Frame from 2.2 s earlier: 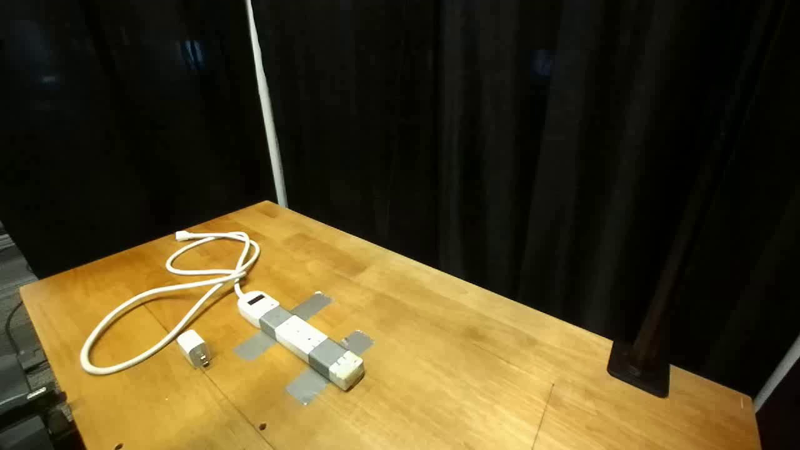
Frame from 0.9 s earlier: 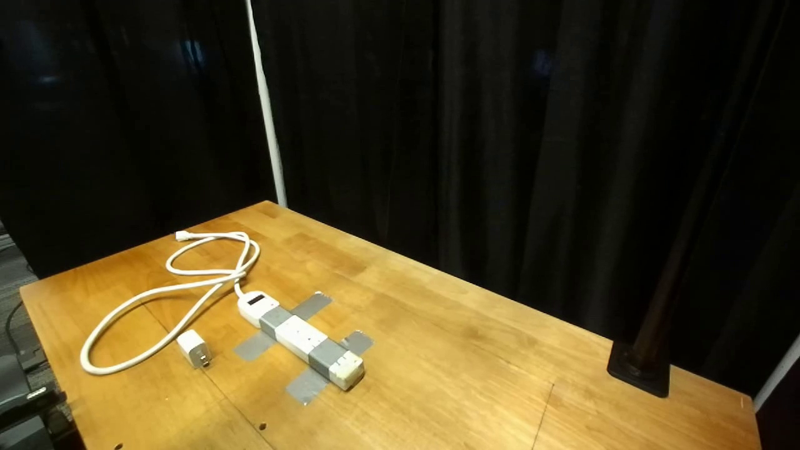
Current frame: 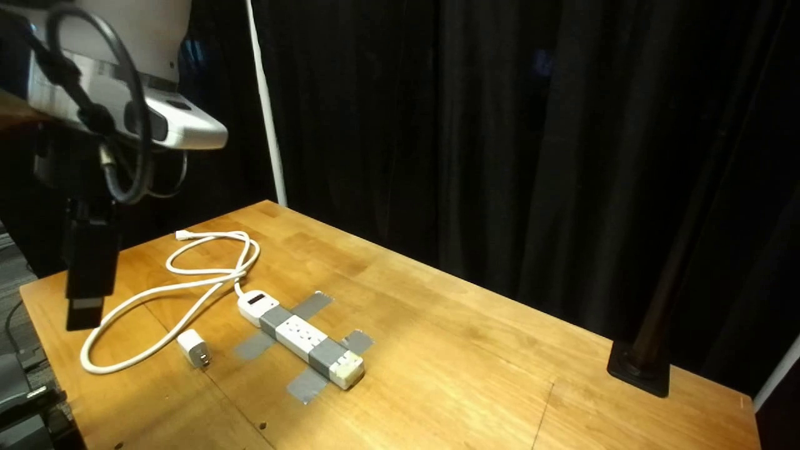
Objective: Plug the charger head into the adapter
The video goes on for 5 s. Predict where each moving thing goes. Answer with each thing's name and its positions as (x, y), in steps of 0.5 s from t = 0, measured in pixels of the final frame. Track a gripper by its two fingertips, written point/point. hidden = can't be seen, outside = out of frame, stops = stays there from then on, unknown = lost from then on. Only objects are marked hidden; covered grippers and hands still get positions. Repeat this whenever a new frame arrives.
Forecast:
white charger head: (194, 349) (194, 349) (194, 349) (201, 346) (212, 341) (223, 334) (235, 326) stops
gripper: (83, 327)/(83, 279) (137, 362)/(121, 334) (153, 361)/(150, 357) (164, 376)/(161, 373) (197, 355)/(194, 353) (201, 350)/(198, 348) (191, 343)/(181, 334) (222, 333)/(200, 307) (221, 348)/(219, 316) (198, 355)/(210, 323) (210, 347)/(221, 314)

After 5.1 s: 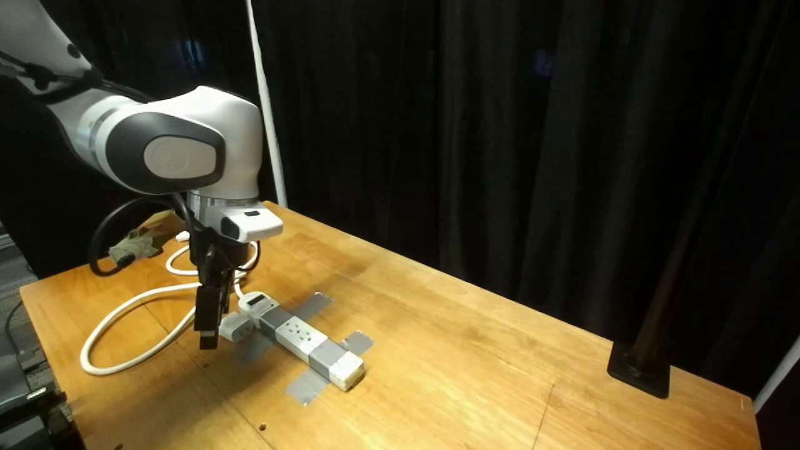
white charger head: (235, 326) (235, 326) (235, 326) (235, 326) (231, 328) (225, 331) (217, 336) (214, 338) (212, 340) stops
gripper: (210, 347)/(221, 315) (191, 355)/(217, 326) (169, 348)/(214, 325) (196, 343)/(242, 317) (208, 352)/(252, 322) (202, 359)/(245, 328) (182, 368)/(227, 335) (170, 370)/(216, 336) (187, 367)/(223, 332) (205, 359)/(231, 326) (201, 357)/(220, 334)

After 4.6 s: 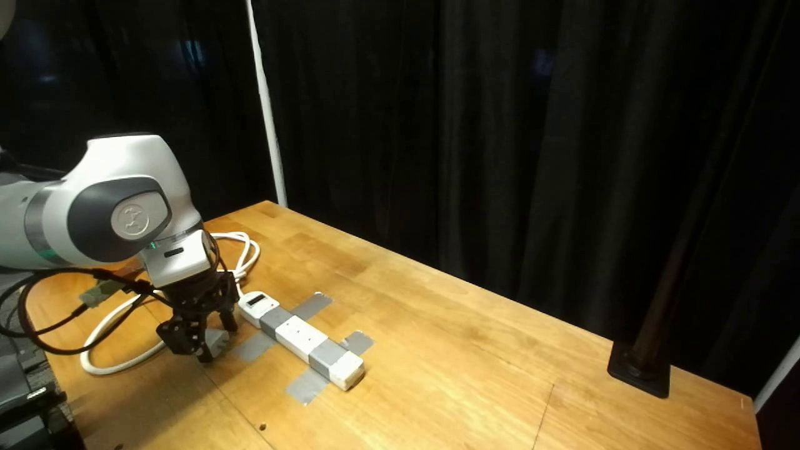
white charger head: (210, 341) (206, 340) (205, 340) (206, 339) (208, 329) (230, 305) (239, 314) (233, 320) (231, 324) (252, 323) (262, 319)
gripper: (206, 360)/(230, 331) (194, 358)/(217, 332) (183, 357)/(208, 331) (189, 352)/(206, 334) (191, 346)/(205, 326) (211, 319)/(221, 297) (220, 329)/(231, 303) (206, 326)/(221, 303) (203, 326)/(223, 308) (224, 323)/(245, 306) (250, 307)/(270, 290)

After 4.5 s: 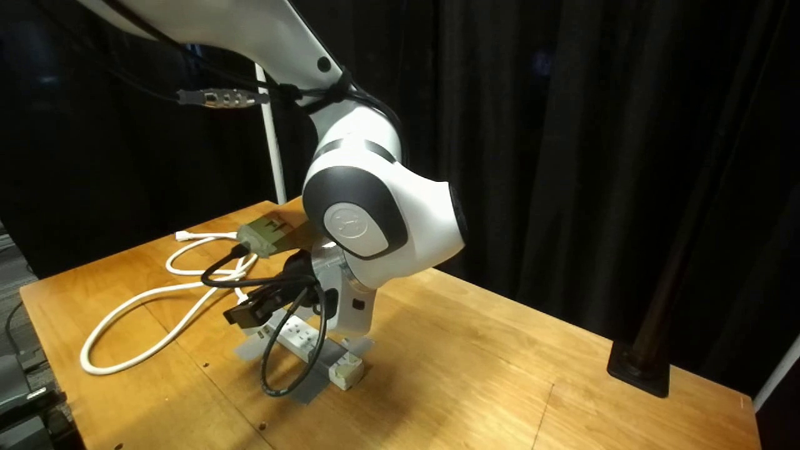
white charger head: (254, 323) (263, 319) (271, 315) (277, 316) (278, 320) (280, 324) (284, 325) (285, 326) (284, 325) (279, 320) (258, 287)
gripper: (227, 321)/(247, 304) (250, 308)/(270, 291) (247, 310)/(267, 294) (249, 314)/(269, 297) (256, 312)/(276, 295) (260, 318)/(279, 301) (268, 319)/(286, 302) (270, 320)/(289, 303) (270, 320)/(289, 303) (263, 315)/(281, 298) (230, 278)/(251, 261)

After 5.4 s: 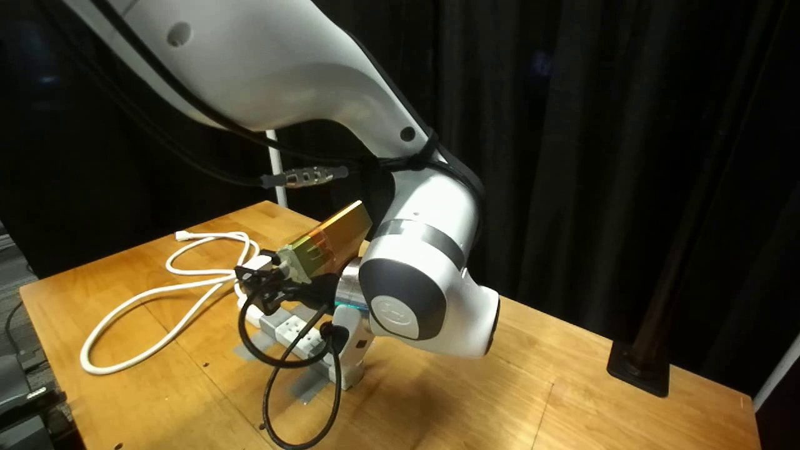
white charger head: (258, 271) (273, 285) (288, 299) (293, 306) (292, 308) (290, 309) stops
gripper: (235, 276)/(257, 261) (259, 287)/(281, 274) (270, 301)/(291, 289) (270, 308)/(290, 296) (270, 308)/(290, 296) (269, 310)/(289, 297) (267, 310)/(287, 297) (261, 321)/(299, 294) (277, 336)/(315, 306) (304, 321)/(336, 289) (312, 302)/(340, 270)

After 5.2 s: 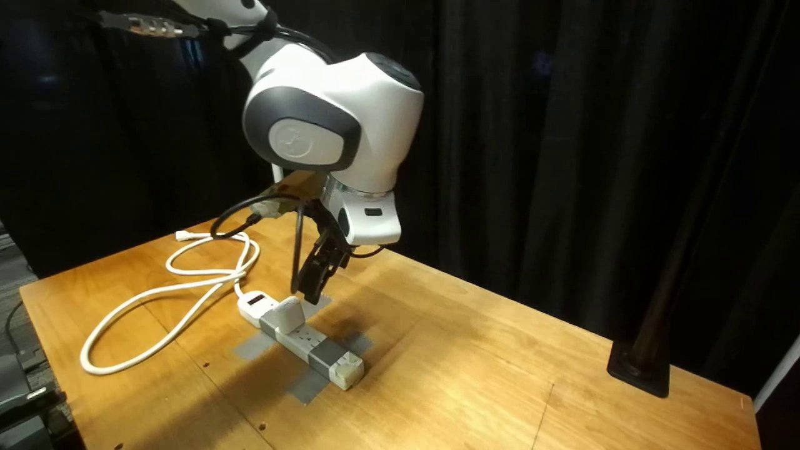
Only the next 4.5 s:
gripper: (311, 303)/(338, 270) (290, 303)/(304, 288) (286, 291)/(287, 291) (278, 304)/(280, 303) (276, 310)/(277, 309) (277, 310)/(278, 309) (281, 312)/(282, 311) (279, 312)/(280, 311) (279, 312)/(281, 311) (275, 318)/(295, 297)

